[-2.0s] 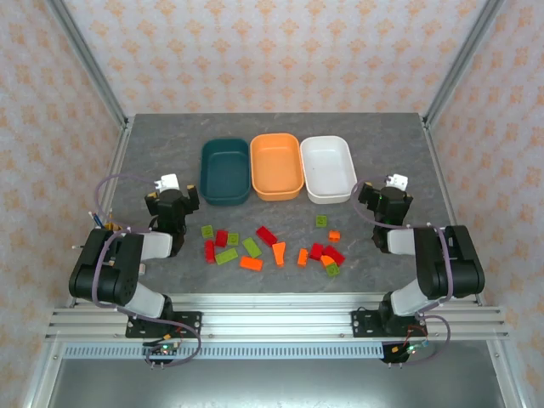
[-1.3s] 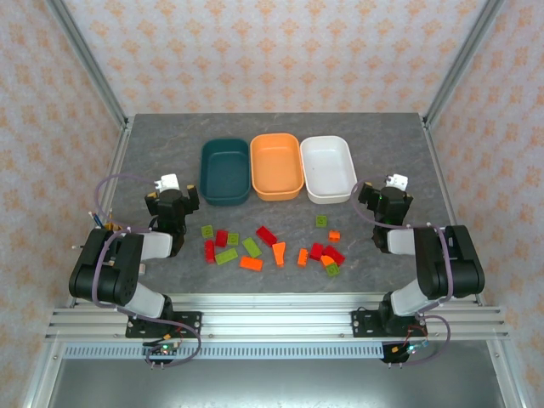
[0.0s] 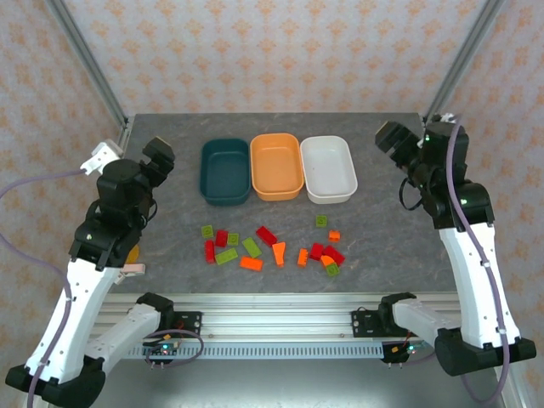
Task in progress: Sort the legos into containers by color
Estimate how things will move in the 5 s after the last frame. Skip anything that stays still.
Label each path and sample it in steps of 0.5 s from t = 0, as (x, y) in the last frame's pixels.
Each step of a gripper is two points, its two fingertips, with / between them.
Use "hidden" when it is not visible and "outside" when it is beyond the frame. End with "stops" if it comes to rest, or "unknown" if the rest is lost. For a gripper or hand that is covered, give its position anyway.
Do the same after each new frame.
long red lego brick: (334, 255) (334, 255) (334, 255) (334, 255) (333, 255) (331, 254) (331, 254) (331, 254) (329, 240) (327, 187) (324, 171)
robot's left gripper: (133, 168)/(158, 143) (180, 224)/(213, 212) (207, 247)/(240, 242) (220, 245)/(252, 241) (215, 246)/(247, 242) (217, 245)/(249, 241) (228, 244)/(258, 239) (234, 244)/(262, 240) (234, 243)/(262, 238) (232, 202)/(258, 189) (239, 175)/(263, 159)
robot's right gripper: (387, 130)/(411, 150) (342, 187)/(370, 195) (329, 222)/(355, 228) (331, 244)/(356, 253) (328, 244)/(349, 261) (327, 246)/(343, 261) (325, 245)/(343, 261) (326, 246)/(343, 262) (326, 243)/(341, 256) (324, 171)/(339, 182) (317, 165)/(334, 175)

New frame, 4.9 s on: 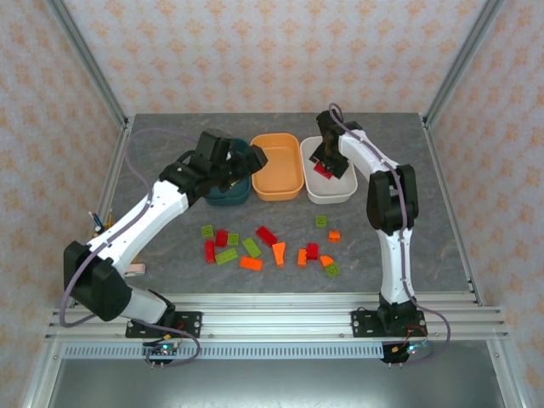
robot's left gripper: (238, 176)/(262, 159) (223, 184)/(248, 169) (188, 236)/(210, 227) (194, 234)/(213, 228) (203, 229)/(223, 222) (225, 257)/(246, 249) (232, 256)/(251, 245) (255, 238)/(275, 228) (256, 234)/(275, 224) (210, 191)/(227, 173) (211, 184)/(228, 166)
robot's right gripper: (318, 164)/(334, 174) (313, 153)/(333, 164) (256, 215)/(278, 210) (254, 221)/(276, 215) (258, 220)/(281, 214) (268, 225)/(291, 220) (313, 228)/(334, 230) (327, 237)/(347, 242) (330, 237)/(339, 238) (283, 173)/(293, 174) (269, 175)/(283, 176)

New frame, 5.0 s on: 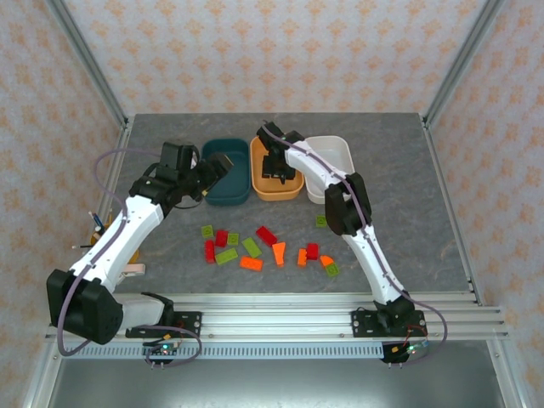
square green lego brick: (207, 231) hidden hidden (207, 231) (208, 231) (212, 220) (219, 201) (226, 182) stops
robot's left gripper: (211, 184)/(228, 166) (202, 221)/(220, 205) (191, 247)/(210, 236) (198, 234)/(216, 226) (203, 233)/(214, 229) (198, 212)/(207, 209) (216, 167)/(225, 163) (223, 180)/(231, 178) (218, 167)/(235, 163) (189, 176)/(209, 167) (177, 237)/(196, 228)
robot's right gripper: (269, 175)/(283, 176) (279, 161)/(297, 163) (305, 234)/(321, 233) (296, 232)/(311, 231) (293, 227)/(309, 225) (304, 189)/(321, 191) (295, 161)/(314, 168) (300, 166)/(318, 175) (304, 158)/(325, 165) (295, 163)/(316, 163) (256, 221)/(275, 215)

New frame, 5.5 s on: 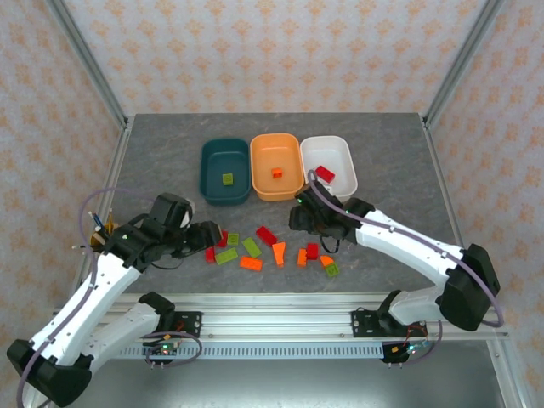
short red lego brick: (312, 251) (312, 251) (312, 251) (313, 248) (318, 220) (326, 177) hidden hidden hidden hidden hidden
robot's left gripper: (200, 243)/(218, 236) (224, 241)/(242, 235) (225, 238)/(243, 233) (227, 236)/(245, 231) (234, 229)/(252, 222) (259, 187)/(277, 179) (258, 186)/(276, 177) (265, 215)/(285, 210) (312, 218)/(332, 218) (310, 222)/(325, 224) (300, 219)/(310, 219)
robot's right gripper: (296, 219)/(317, 221) (303, 238)/(322, 242) (307, 244)/(321, 248) (310, 245)/(319, 247) (315, 205)/(323, 208) (323, 175)/(330, 177) (317, 175)/(333, 180) (324, 185)/(343, 189) (353, 232)/(373, 238) (359, 237)/(378, 245) (353, 235)/(372, 242)

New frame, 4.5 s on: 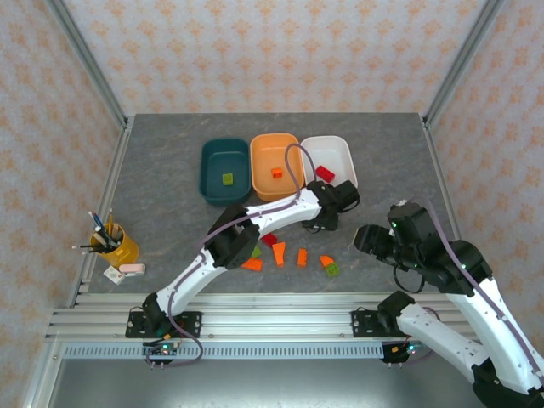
long red lego brick: (266, 235) (266, 235) (266, 235) (266, 235) (266, 235) (266, 235) (266, 235) (267, 236) (269, 229) (295, 214) (321, 199)
robot's left gripper: (310, 222)/(324, 224) (299, 218)/(309, 219) (226, 181)/(236, 179) (212, 190)/(221, 190) (210, 190)/(224, 190) (195, 177)/(218, 167) (182, 247)/(202, 231) (184, 252)/(202, 235) (190, 248)/(207, 231) (237, 214)/(258, 202) (261, 201)/(283, 191)
robot's right gripper: (359, 237)/(378, 245) (353, 235)/(372, 242) (290, 213)/(309, 215) (269, 199)/(287, 203) (273, 199)/(291, 203) (270, 223)/(290, 217) (261, 243)/(279, 232) (264, 243)/(277, 234) (268, 234)/(276, 229) (330, 177)/(339, 178) (329, 185)/(343, 187)

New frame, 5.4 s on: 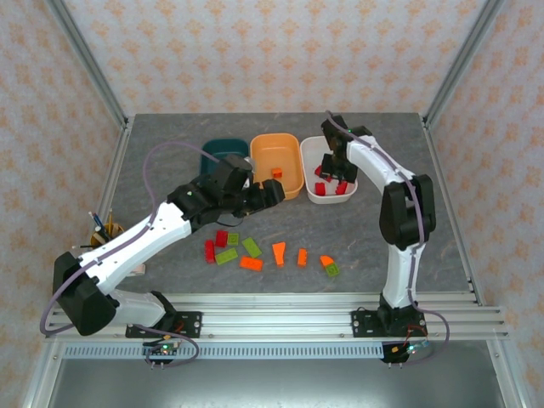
rounded orange lego brick: (326, 261) (326, 261) (326, 261) (326, 261) (327, 257) (324, 246) (305, 223) (287, 201) (275, 187) stops
robot's left gripper: (259, 202)/(281, 194) (239, 217)/(261, 208) (236, 244)/(259, 237) (236, 245)/(259, 237) (236, 245)/(259, 237) (238, 234)/(260, 226) (226, 191)/(247, 177) (228, 192)/(249, 179) (228, 194)/(249, 180) (225, 199)/(246, 186) (223, 214)/(245, 203)
robot's right gripper: (328, 177)/(344, 180) (318, 194)/(337, 194) (318, 261)/(339, 255) (319, 266)/(337, 260) (323, 262)/(335, 259) (315, 234)/(323, 232) (278, 177)/(285, 176) (278, 185)/(285, 184) (266, 189)/(277, 188) (266, 177)/(281, 176) (295, 177)/(313, 177)

